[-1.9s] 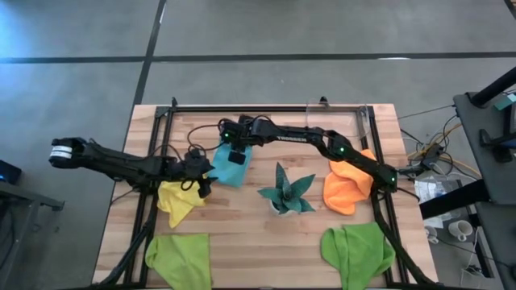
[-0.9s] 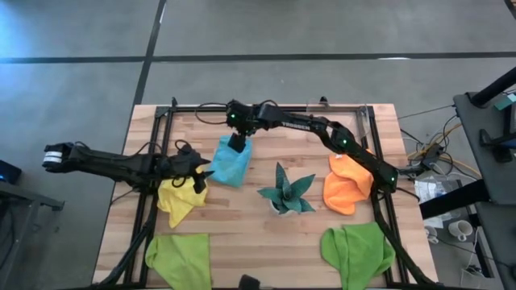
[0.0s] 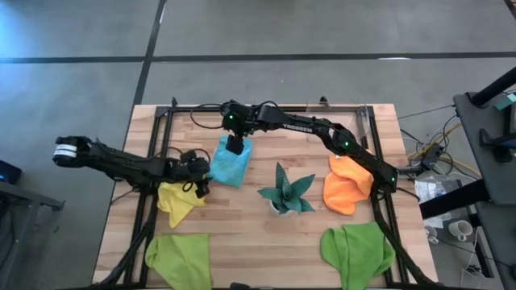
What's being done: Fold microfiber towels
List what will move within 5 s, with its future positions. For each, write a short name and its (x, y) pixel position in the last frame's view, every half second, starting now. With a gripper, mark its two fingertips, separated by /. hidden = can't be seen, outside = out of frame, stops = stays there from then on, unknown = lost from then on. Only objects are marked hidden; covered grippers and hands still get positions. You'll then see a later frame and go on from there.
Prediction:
blue microfiber towel: (231, 161) (232, 160) (233, 160) (233, 160) (233, 160) (233, 160) (232, 159) (231, 161) (230, 173) (230, 196) (231, 196)
robot's left gripper: (208, 169)/(212, 178) (211, 169)/(215, 177) (210, 158)/(214, 165) (209, 166)/(212, 174) (209, 167)/(212, 175) (210, 168)/(212, 176) (209, 167)/(211, 175) (199, 148)/(203, 156) (209, 163)/(211, 173) (210, 163)/(211, 173) (216, 164)/(218, 173)
robot's right gripper: (229, 138)/(232, 128) (232, 143)/(234, 133) (232, 143)/(237, 135) (233, 143)/(240, 137) (247, 141)/(256, 137) (247, 140)/(253, 138) (236, 133)/(236, 133) (219, 164)/(219, 164) (219, 202)/(219, 202) (231, 232)/(231, 232) (234, 229)/(234, 229)

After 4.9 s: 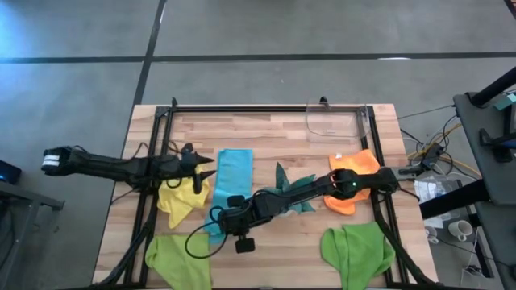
blue microfiber towel: (230, 196) (235, 197) (238, 197) (240, 192) (239, 189) (240, 191) (244, 195) stops
robot's left gripper: (214, 162)/(217, 171) (221, 169)/(224, 178) (218, 170)/(221, 178) (219, 166)/(222, 174) (221, 166)/(224, 175) (221, 165)/(224, 174) (224, 177)/(224, 186) (228, 174)/(229, 183) (237, 174)/(240, 182) (234, 173)/(237, 181) (228, 169)/(230, 178)
robot's right gripper: (232, 229)/(232, 229) (243, 231)/(243, 231) (251, 238)/(251, 238) (268, 236)/(268, 233) (242, 241)/(240, 232) (251, 227)/(251, 225) (257, 231)/(257, 231) (264, 240)/(263, 234) (263, 250)/(261, 243) (266, 246)/(263, 237) (262, 238)/(260, 231)

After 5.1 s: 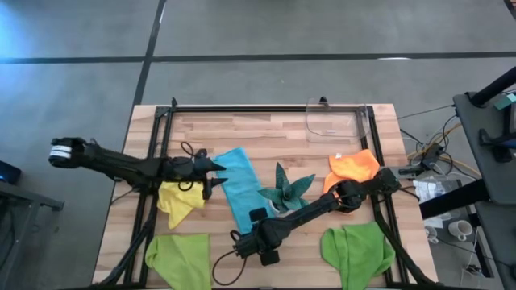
blue microfiber towel: (245, 197) (245, 204) (247, 208) (246, 202) (244, 197) (243, 191) (239, 186) (238, 185) stops
robot's left gripper: (226, 169)/(228, 178) (217, 162)/(220, 171) (217, 164)/(220, 173) (218, 164)/(221, 173) (214, 160)/(217, 170) (204, 157)/(207, 167) (203, 151)/(206, 160) (218, 156)/(220, 166) (218, 178)/(221, 189) (214, 180)/(218, 190) (214, 175)/(218, 185)
robot's right gripper: (261, 237)/(260, 232) (259, 246)/(259, 246) (264, 256)/(262, 247) (262, 260)/(260, 252) (260, 235)/(260, 235) (236, 182)/(235, 182) (233, 169)/(233, 168) (239, 171)/(236, 164) (243, 197)/(240, 189) (245, 205)/(242, 198) (247, 207)/(243, 198)

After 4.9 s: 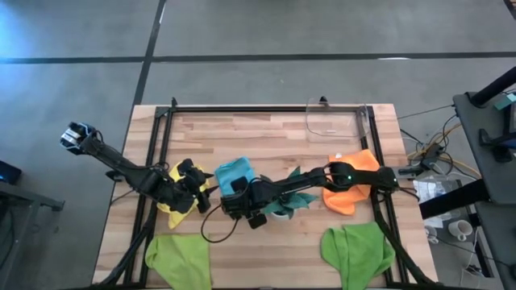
blue microfiber towel: (239, 182) (237, 179) (235, 175) (234, 172) (260, 122) (280, 119) (309, 114) (317, 115) (325, 121) (330, 123) (333, 123)
robot's left gripper: (214, 176)/(219, 185) (214, 174)/(218, 184) (209, 157)/(216, 166) (204, 155)/(211, 163) (200, 150)/(208, 157) (203, 144)/(211, 150) (209, 140)/(218, 146) (212, 140)/(220, 146) stops
robot's right gripper: (247, 207)/(243, 199) (246, 205)/(242, 195) (244, 203)/(242, 197) (236, 176)/(236, 176) (258, 119)/(258, 119) (286, 106)/(286, 106) (318, 102)/(318, 102) (337, 108)/(337, 108) (343, 113)/(343, 113) (347, 119)/(350, 118) (338, 114)/(345, 110)

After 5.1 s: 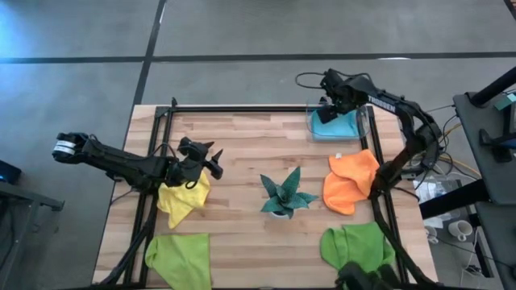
orange microfiber towel: (349, 181) (349, 181) (349, 181) (346, 180) (343, 179) (321, 169) (294, 156) (276, 150) (274, 152) (252, 145) (224, 141)
robot's left gripper: (214, 143)/(222, 149) (225, 150)/(231, 158) (230, 157)/(233, 167) (231, 157)/(234, 167) (232, 155)/(235, 165) (231, 152)/(235, 162) (236, 136)/(244, 147) (248, 146)/(256, 157) (254, 149)/(254, 149) (219, 122)/(219, 122) (213, 123)/(213, 123)
robot's right gripper: (333, 115)/(340, 111) (314, 152)/(318, 144) (330, 209)/(332, 198) (343, 212)/(345, 201) (336, 200)/(336, 199) (299, 138)/(299, 138) (268, 137)/(268, 137) (266, 135)/(266, 135) (273, 146)/(273, 146) (259, 131)/(260, 129) (228, 163)/(229, 156)

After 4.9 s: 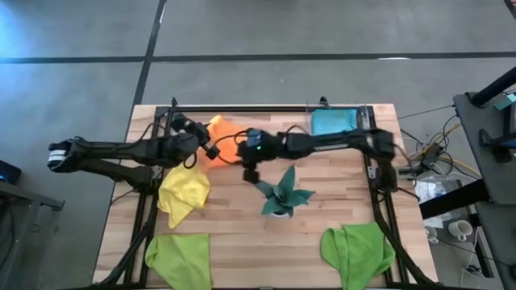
orange microfiber towel: (223, 143) (227, 133) (223, 130) (221, 123) (219, 118) (220, 120) (220, 122) (229, 119) (234, 122) (229, 133) (231, 139)
robot's left gripper: (211, 124)/(211, 124) (211, 109)/(211, 109) (208, 103)/(208, 103) (205, 90)/(205, 90) (206, 92)/(206, 92) (207, 92)/(207, 92) (207, 92)/(207, 92) (220, 87)/(220, 87) (208, 94)/(208, 94) (203, 129)/(203, 129) (207, 145)/(207, 145)
robot's right gripper: (235, 160)/(236, 155) (213, 155)/(216, 146) (210, 164)/(212, 153) (212, 154)/(213, 144) (207, 145)/(210, 135) (210, 155)/(209, 147) (209, 149)/(209, 145) (208, 152)/(208, 144) (224, 135)/(226, 126) (232, 130)/(234, 121) (225, 159)/(228, 151)

